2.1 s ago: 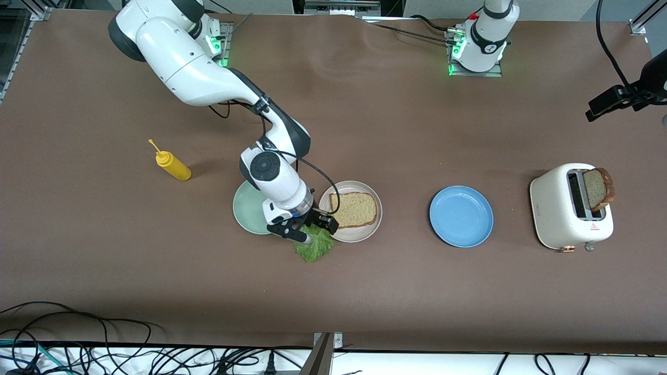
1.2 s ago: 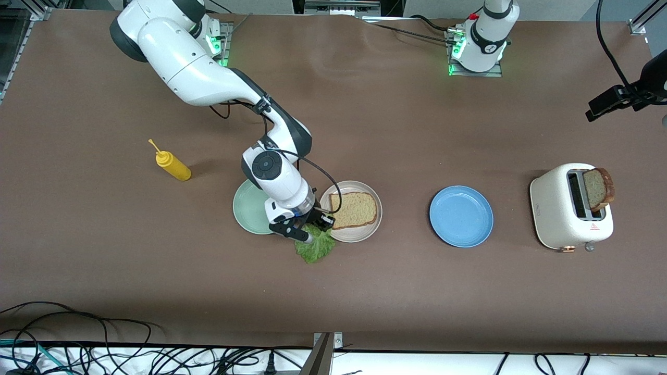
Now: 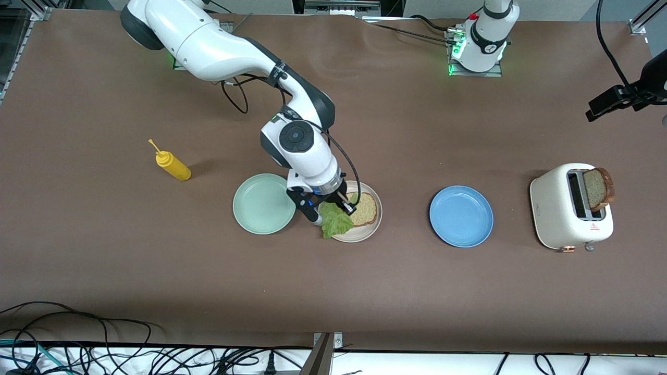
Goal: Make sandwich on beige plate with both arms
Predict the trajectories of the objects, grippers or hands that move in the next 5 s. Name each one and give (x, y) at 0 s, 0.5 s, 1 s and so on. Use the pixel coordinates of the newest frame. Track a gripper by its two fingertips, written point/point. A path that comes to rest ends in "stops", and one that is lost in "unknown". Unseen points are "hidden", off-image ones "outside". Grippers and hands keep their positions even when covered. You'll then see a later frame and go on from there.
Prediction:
green lettuce leaf: (336, 220) (337, 215) (341, 214) (347, 213) stops
robot's right gripper: (346, 210)/(347, 211) (350, 207)/(350, 208) (353, 208)/(353, 209) (350, 202)/(357, 215) (338, 200)/(351, 224) (292, 196)/(311, 220) (232, 182)/(261, 200) (167, 170)/(204, 182) (119, 165)/(159, 169) (87, 168)/(123, 161) (81, 173)/(107, 155)

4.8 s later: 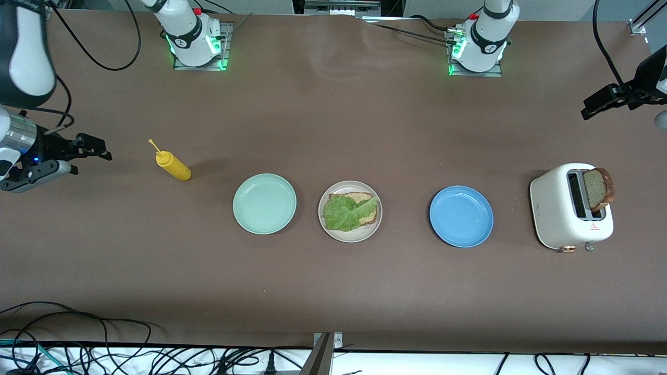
yellow mustard bottle: (173, 165) (173, 165) (173, 165) (173, 165) (173, 165) (173, 165) (173, 165) (173, 165) (173, 172) (173, 187) (185, 210)
robot's right gripper: (77, 170)/(108, 157) (90, 177)/(110, 154) (104, 182)/(118, 157) (122, 183)/(132, 156) (141, 181)/(148, 154) (154, 179)/(160, 153) (163, 181)/(169, 156) (172, 185)/(179, 160) (182, 183)/(185, 172) (182, 196)/(184, 188) (191, 217)/(193, 208)

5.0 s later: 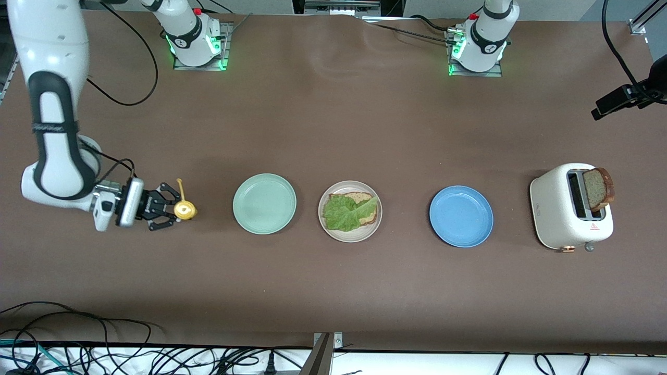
yellow mustard bottle: (184, 209) (217, 219) (258, 207) (284, 198) (287, 194) (290, 190) (289, 190) (272, 198) (220, 203) (159, 197) (153, 182)
robot's left gripper: (595, 115)/(636, 105) (595, 115)/(636, 105) (595, 115)/(636, 105) (595, 115)/(636, 105) (594, 115)/(635, 105) (594, 115)/(635, 105) (594, 115)/(635, 105) (594, 115)/(635, 105) (598, 116)/(638, 105) (591, 119)/(631, 109) (581, 134)/(619, 124)
robot's right gripper: (191, 217)/(193, 208) (218, 224)/(221, 214) (250, 215)/(254, 205) (277, 205)/(280, 197) (281, 198)/(283, 192) (280, 193)/(281, 187) (280, 194)/(281, 188) (261, 201)/(264, 195) (198, 202)/(203, 195) (152, 200)/(154, 192) (152, 186)/(153, 179)

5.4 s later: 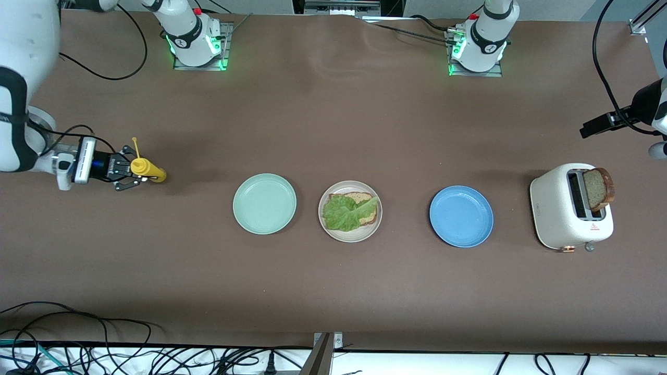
yellow mustard bottle: (148, 170) (161, 169) stops
brown-crusted bread slice: (596, 190) (596, 190) (596, 190) (596, 190) (596, 190) (603, 186) (613, 174) (566, 175) (473, 181) (395, 185) (346, 193)
robot's left gripper: (583, 133)/(622, 123) (595, 155)/(634, 149) (580, 178)/(616, 176) (589, 182)/(624, 181) (591, 183)/(610, 184) (607, 183)/(612, 184) (635, 157)/(638, 158) (576, 163)/(580, 164) (482, 173)/(484, 174) (403, 177)/(405, 177) (354, 186)/(356, 186)
robot's right gripper: (158, 177)/(159, 170) (171, 176)/(173, 170) (172, 178)/(174, 170) (166, 186)/(171, 160) (149, 178)/(156, 153) (105, 177)/(111, 149) (73, 183)/(78, 154) (66, 187)/(76, 161) (61, 176)/(80, 157) (23, 149)/(65, 142) (16, 144)/(59, 147)

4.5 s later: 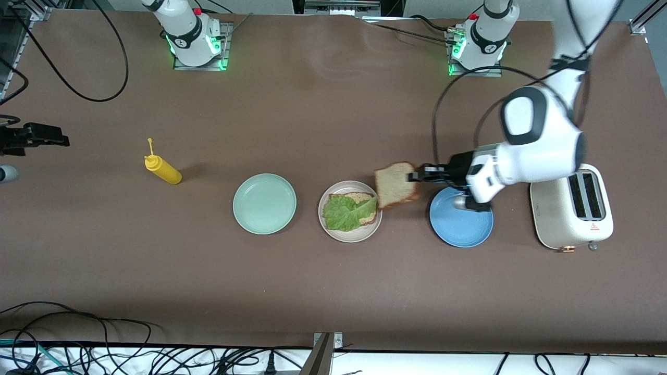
brown-crusted bread slice: (396, 184) (346, 193) (341, 204) (344, 207) (351, 210) stops
robot's left gripper: (404, 177)/(406, 177) (355, 185)/(357, 186) (350, 197)/(352, 197) (354, 202)/(359, 202) (365, 210)/(378, 209) (377, 218)/(395, 215) (436, 222)/(454, 220) (493, 175)/(521, 180) (554, 110)/(598, 115) (559, 104)/(603, 102) (552, 107)/(593, 104)
robot's right gripper: (24, 150)/(65, 142) (16, 144)/(59, 147) (14, 132)/(56, 137) (11, 124)/(53, 128) (28, 126)/(69, 129) stops

